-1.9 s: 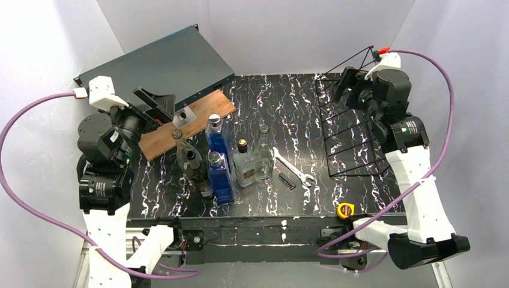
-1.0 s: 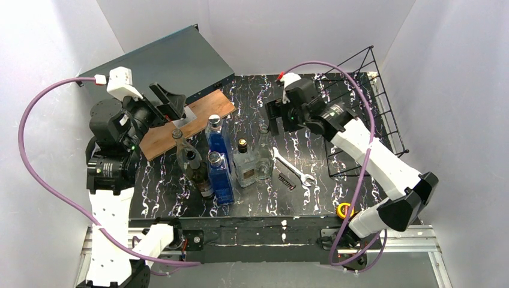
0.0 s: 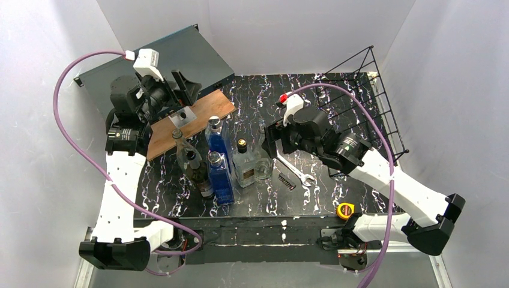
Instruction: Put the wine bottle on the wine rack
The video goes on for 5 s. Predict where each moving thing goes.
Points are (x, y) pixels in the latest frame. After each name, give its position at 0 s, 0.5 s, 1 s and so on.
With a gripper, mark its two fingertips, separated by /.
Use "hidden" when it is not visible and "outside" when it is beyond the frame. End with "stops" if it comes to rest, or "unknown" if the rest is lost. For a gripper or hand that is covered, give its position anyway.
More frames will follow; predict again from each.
tall clear glass bottle: (264, 156) (264, 156) (264, 156) (264, 156) (265, 155) (278, 136) (308, 104) (324, 85) (330, 67) stops
robot's left gripper: (177, 80)/(200, 84) (183, 82)/(205, 89) (195, 87)/(216, 97) (192, 88)/(215, 97) (191, 89)/(215, 99) (191, 89)/(215, 99) (195, 90)/(218, 101) (198, 91)/(221, 103) (202, 94)/(224, 105) stops
robot's right gripper: (261, 145)/(283, 134) (257, 137)/(275, 129) (257, 136)/(271, 130) (258, 135)/(268, 131) (260, 133)/(270, 130) (284, 100)/(294, 99) (321, 70)/(331, 73) (334, 54)/(343, 57) (343, 41)/(351, 46) stops

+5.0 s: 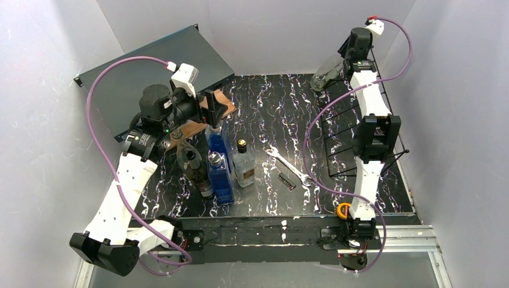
tall clear glass bottle: (329, 70) (327, 71) (331, 71) (339, 69) stops
robot's right gripper: (347, 44)/(354, 48) (341, 45)/(348, 50) (346, 47)/(355, 53) (348, 52)/(365, 60) (330, 57)/(351, 62) (310, 72)/(333, 74) (288, 107)/(311, 104) (256, 124)/(276, 114) (237, 146)/(253, 135) (232, 154)/(250, 143) (235, 150)/(252, 141)

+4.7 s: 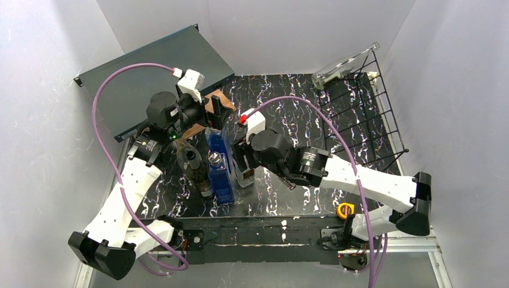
square clear bottle with gold cap: (244, 165) (244, 165) (244, 165) (254, 156) hidden (312, 95) (323, 84) (327, 84) (330, 85) stops
robot's left gripper: (210, 97)/(232, 109) (211, 98)/(233, 109) (211, 98)/(233, 110) (212, 99)/(234, 110) (212, 99)/(234, 110) (214, 99)/(236, 111) (219, 102)/(240, 114) (224, 104)/(244, 117) stops
robot's right gripper: (232, 154)/(250, 144) (235, 150)/(252, 141) (233, 147)/(244, 142) (235, 145)/(244, 141) (254, 117)/(263, 113) (289, 79)/(298, 77) (310, 60)/(319, 59) (329, 51)/(338, 53) (336, 52)/(344, 54) (341, 54)/(349, 57) (343, 62)/(356, 67)

